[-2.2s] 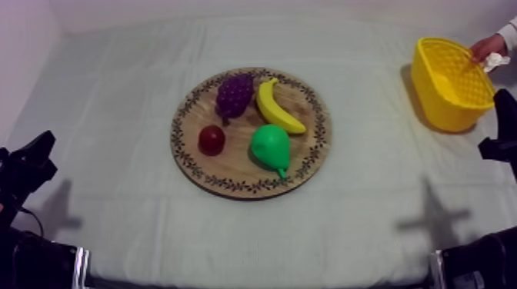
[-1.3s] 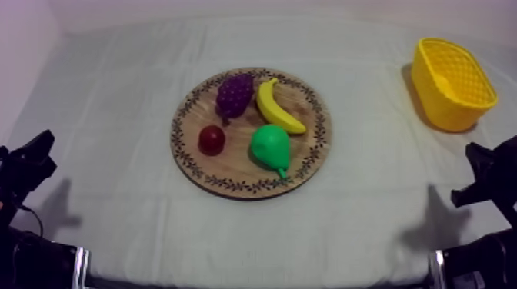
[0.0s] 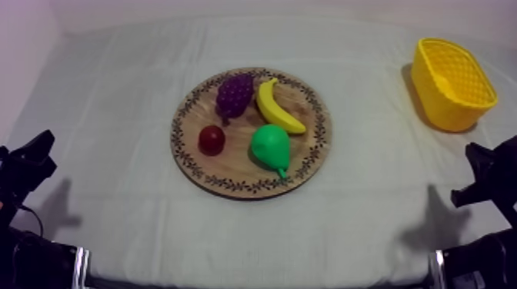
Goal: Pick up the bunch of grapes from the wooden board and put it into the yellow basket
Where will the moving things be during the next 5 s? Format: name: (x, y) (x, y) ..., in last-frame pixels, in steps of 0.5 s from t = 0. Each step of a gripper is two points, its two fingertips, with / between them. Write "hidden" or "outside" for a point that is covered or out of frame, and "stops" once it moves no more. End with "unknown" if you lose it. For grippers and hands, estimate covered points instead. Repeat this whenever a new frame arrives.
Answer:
robot's right gripper: (466, 152)/(466, 152) (466, 152)/(466, 152) (466, 152)/(466, 152) (466, 152)/(466, 152) (464, 152)/(464, 152) (469, 121)/(469, 121) (447, 45)/(447, 45) outside outside (246, 29)/(247, 29) (242, 56)/(245, 56)

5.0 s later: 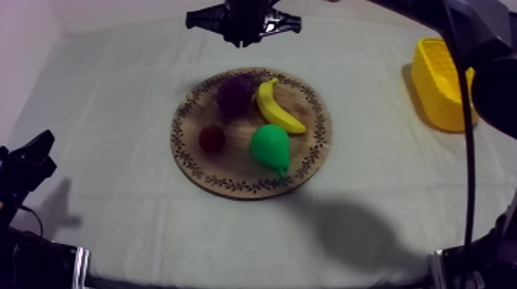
purple bunch of grapes: (234, 97) (234, 97) (234, 97) (234, 97) (233, 98) (233, 86) (269, 38) (342, 1) (419, 4) (457, 29) (465, 66)
robot's right gripper: (242, 56)/(245, 56) (209, 70)/(256, 58) (208, 82)/(260, 66) (213, 104)/(259, 89) (215, 115)/(250, 103) (218, 100)/(251, 89) (248, 49)/(284, 39) (314, 3)/outside outside (444, 30)/(476, 31) (456, 67)/(487, 70)

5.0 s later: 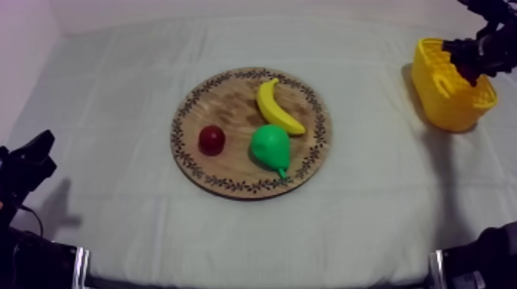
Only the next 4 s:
purple bunch of grapes: (465, 66) (456, 83) (454, 85) stops
robot's right gripper: (456, 67)/(487, 70) (448, 69)/(486, 73) (453, 48)/(493, 53) (470, 27)/(502, 31) (477, 22)/(507, 17) (480, 44)/(512, 23) (499, 83)/outside (481, 115)/(500, 108) (467, 144)/(468, 143)

